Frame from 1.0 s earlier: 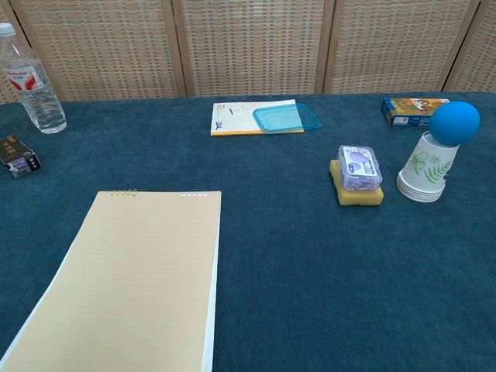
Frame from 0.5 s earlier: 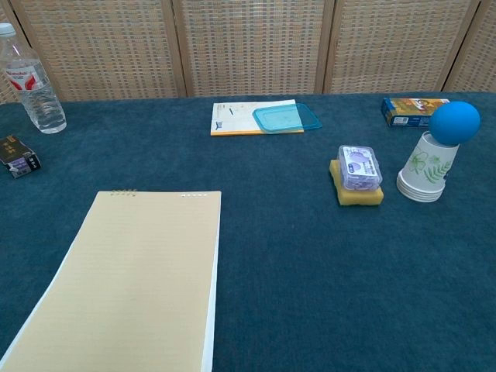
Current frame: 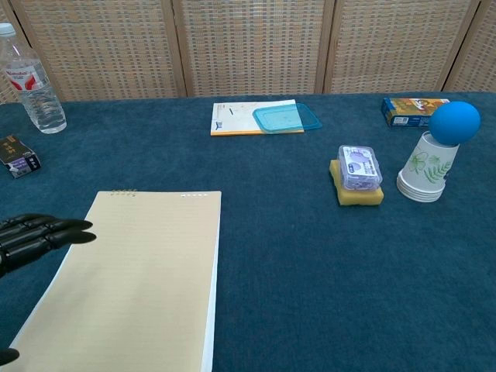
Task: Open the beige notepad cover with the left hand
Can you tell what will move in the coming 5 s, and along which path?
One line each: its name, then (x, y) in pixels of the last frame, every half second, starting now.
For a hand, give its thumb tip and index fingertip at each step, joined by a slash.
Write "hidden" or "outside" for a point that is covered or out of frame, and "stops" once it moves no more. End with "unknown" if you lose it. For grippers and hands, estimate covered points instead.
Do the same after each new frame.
beige spiral notepad: (132, 284) (132, 284) (132, 283) (132, 280) (136, 274) (143, 265) (149, 260) (158, 246) (160, 243) (156, 244) (150, 251)
left robot hand: (18, 354)/(95, 237) (36, 370)/(118, 280) (44, 370)/(124, 278) (46, 370)/(123, 276) (49, 361)/(122, 266) (58, 337)/(124, 251) (67, 326)/(132, 244) (88, 277)/(140, 202) (123, 216)/(164, 151) (115, 232)/(119, 226) (101, 196)/(109, 184)

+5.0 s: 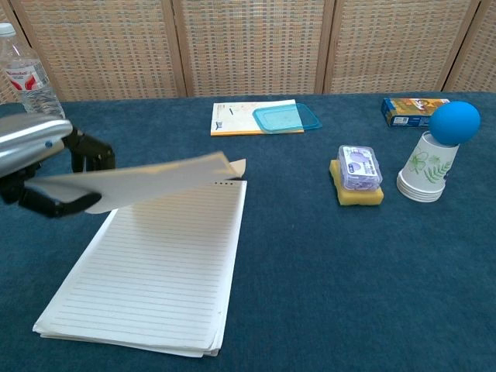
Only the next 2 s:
beige spiral notepad: (150, 251) (159, 194) (174, 194) (168, 231) (168, 231)
left robot hand: (101, 196)/(109, 184) (126, 71)/(129, 57) (160, 79)/(164, 33) (150, 58)/(154, 0) (126, 82)/(124, 0)

